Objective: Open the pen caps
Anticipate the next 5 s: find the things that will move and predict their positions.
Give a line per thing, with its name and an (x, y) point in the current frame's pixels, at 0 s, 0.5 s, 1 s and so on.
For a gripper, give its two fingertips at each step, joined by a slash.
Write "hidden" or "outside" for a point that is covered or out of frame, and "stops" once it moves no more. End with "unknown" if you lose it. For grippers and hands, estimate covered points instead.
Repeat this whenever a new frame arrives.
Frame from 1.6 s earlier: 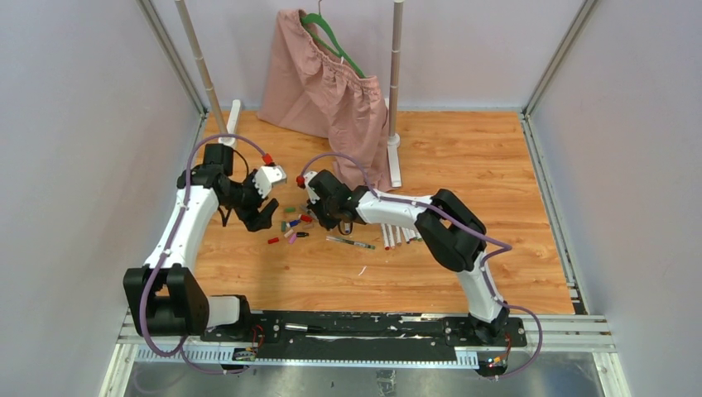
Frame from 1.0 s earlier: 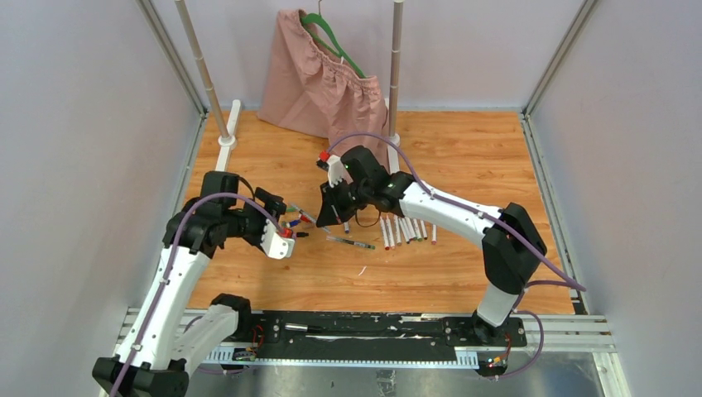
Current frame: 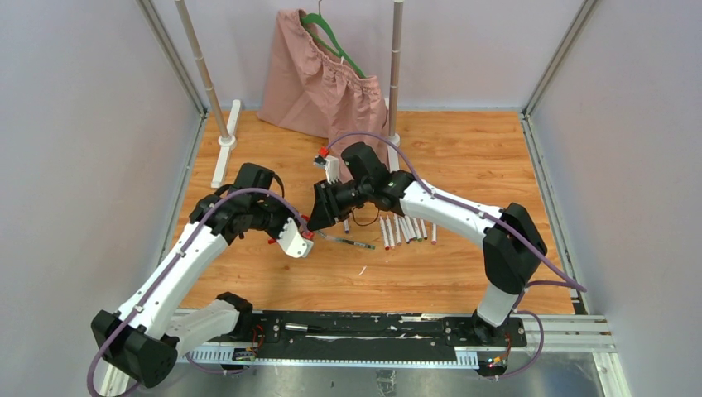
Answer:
thin dark-tipped pen: (318, 231) (331, 235) (344, 239) (370, 231) (381, 229) (383, 230) (383, 230) (383, 230) (383, 230) hidden hidden
white marker with blue end: (346, 214) (346, 214) (346, 214) (346, 214) (346, 214) (346, 214) (346, 214) (346, 214) (353, 214) (361, 216) (361, 217)
grey translucent pen cap: hidden hidden hidden hidden hidden hidden hidden (316, 192) (317, 187) (306, 226) (306, 226)
robot's left gripper: (292, 211)/(292, 212) (292, 207)/(292, 208) (285, 197)/(285, 198) (293, 201)/(293, 201) (306, 208)/(306, 210) (308, 215)/(309, 221) (307, 197)/(309, 214) (288, 189)/(295, 206) (302, 159)/(310, 171) (312, 160)/(322, 170) (315, 164)/(323, 172)
robot's right gripper: (307, 229)/(313, 226) (305, 225)/(305, 225) (341, 243)/(341, 243) (369, 231)/(369, 231) (379, 229)/(380, 229) (380, 230)/(387, 229) (363, 220)/(375, 217) (344, 217)/(354, 214) (356, 220)/(356, 220) (363, 218)/(363, 218) (361, 217)/(361, 217)

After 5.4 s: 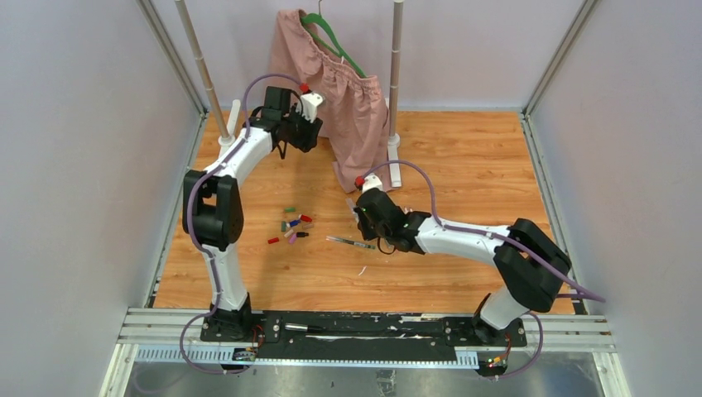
white marker with blue end: (358, 218) (342, 227) (329, 240) (326, 242) (324, 236) (334, 235) (346, 227) (350, 227) (368, 254) (366, 254) (341, 236)
clear marker cap: (351, 205) (340, 209) hidden hidden hidden hidden hidden (332, 213) hidden hidden hidden
robot's left gripper: (306, 136)/(317, 144) (294, 180)/(298, 202) (311, 210)/(302, 234) (308, 223)/(304, 229) (305, 222)/(304, 224) (312, 217)/(311, 220) (324, 208)/(323, 211) (327, 204)/(326, 206) (258, 177)/(257, 183) (292, 175)/(289, 210) (313, 208)/(306, 239)
robot's right gripper: (361, 224)/(361, 224) (351, 236)/(351, 236) (330, 240)/(330, 240) (326, 241)/(326, 241) (315, 238)/(318, 237) (326, 235)/(326, 235) (340, 226)/(340, 226) (344, 223)/(344, 223) (369, 262)/(370, 262) (359, 254)/(359, 254) (328, 230)/(328, 230)

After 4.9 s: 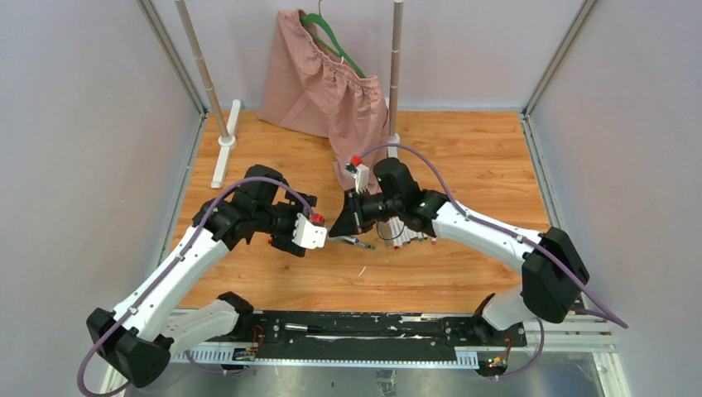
white marker with blue end: (342, 237) (328, 228) (327, 223) (324, 224) (323, 226) (329, 228) (340, 224) (346, 222) (364, 251) (374, 240) (378, 233)
robot's left gripper: (312, 206)/(305, 238) (308, 221)/(308, 223) (302, 210)/(302, 213) (298, 213)/(298, 215) (299, 212)/(299, 215) (307, 210)/(306, 213) (320, 205)/(319, 208) (328, 203)/(327, 206) (253, 185)/(252, 188) (266, 184)/(267, 187) (281, 199)/(281, 202)
robot's right gripper: (331, 233)/(332, 233) (317, 228)/(318, 228) (316, 228)/(319, 228) (308, 228)/(313, 226) (310, 230)/(311, 229) (318, 230)/(319, 230) (330, 228)/(331, 227) (339, 227)/(340, 226) (359, 258)/(360, 257) (372, 244)/(374, 243) (376, 232)/(378, 231)

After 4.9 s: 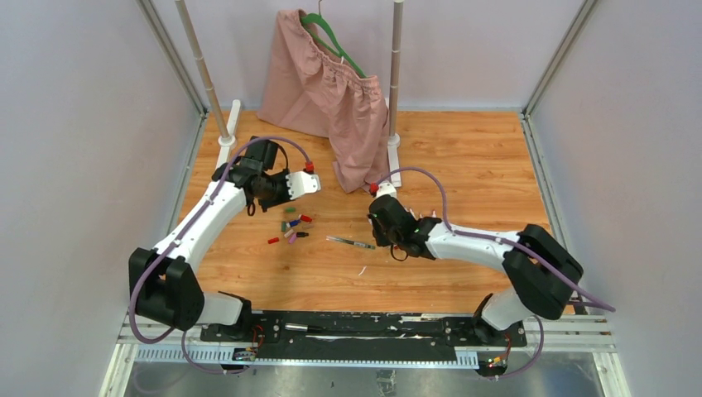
green pen: (351, 242) (351, 242) (351, 242) (351, 242) (351, 242) (351, 242) (354, 244) (342, 242) (329, 241) (322, 239) (322, 233)
clear pen cap: (332, 238) (332, 238) (332, 238) (332, 238) (332, 238) (332, 238) (338, 236) (326, 231) (313, 229) hidden hidden
robot's left gripper: (280, 199)/(281, 201) (284, 203)/(284, 206) (306, 217)/(306, 219) (314, 219)/(316, 226) (309, 206)/(313, 219) (282, 195)/(292, 223) (277, 202)/(287, 232) (283, 212)/(278, 245) (313, 206)/(298, 232) (310, 211)/(304, 219) (307, 212)/(306, 215)
robot's right gripper: (376, 232)/(378, 231) (372, 233)/(379, 231) (379, 228)/(388, 226) (385, 234)/(399, 230) (369, 244)/(382, 238) (345, 248)/(355, 240) (352, 245)/(352, 245) (347, 242)/(347, 242) (325, 237)/(325, 237) (317, 232)/(317, 232) (313, 234)/(318, 232)

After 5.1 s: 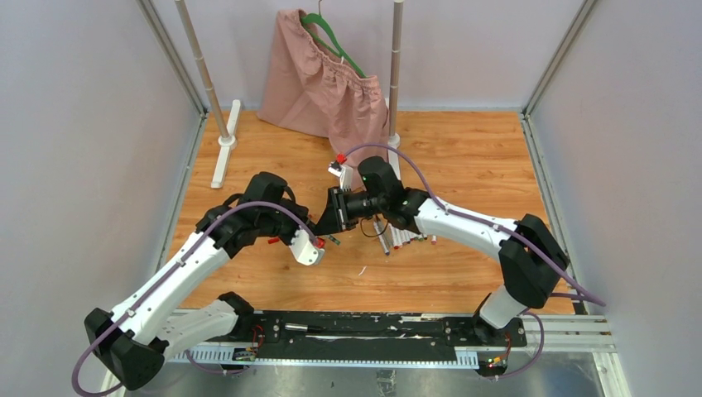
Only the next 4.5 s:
green pen: (322, 231) (338, 236) (369, 255) (373, 239) (366, 242) stops
robot's left gripper: (307, 212)/(305, 214) (311, 206)/(310, 208) (291, 197)/(291, 200) (303, 234)/(303, 237) (305, 250)/(305, 254) (308, 215)/(312, 246) (248, 171)/(272, 191) (246, 190)/(272, 197) (251, 198)/(278, 204) (251, 184)/(280, 191)
robot's right gripper: (313, 233)/(315, 232) (330, 237)/(330, 237) (366, 256)/(367, 256) (369, 237)/(371, 236) (362, 234)/(374, 231) (375, 210)/(398, 207) (465, 197)/(497, 209) (485, 212)/(515, 225) (480, 202)/(511, 212) (469, 196)/(501, 201)

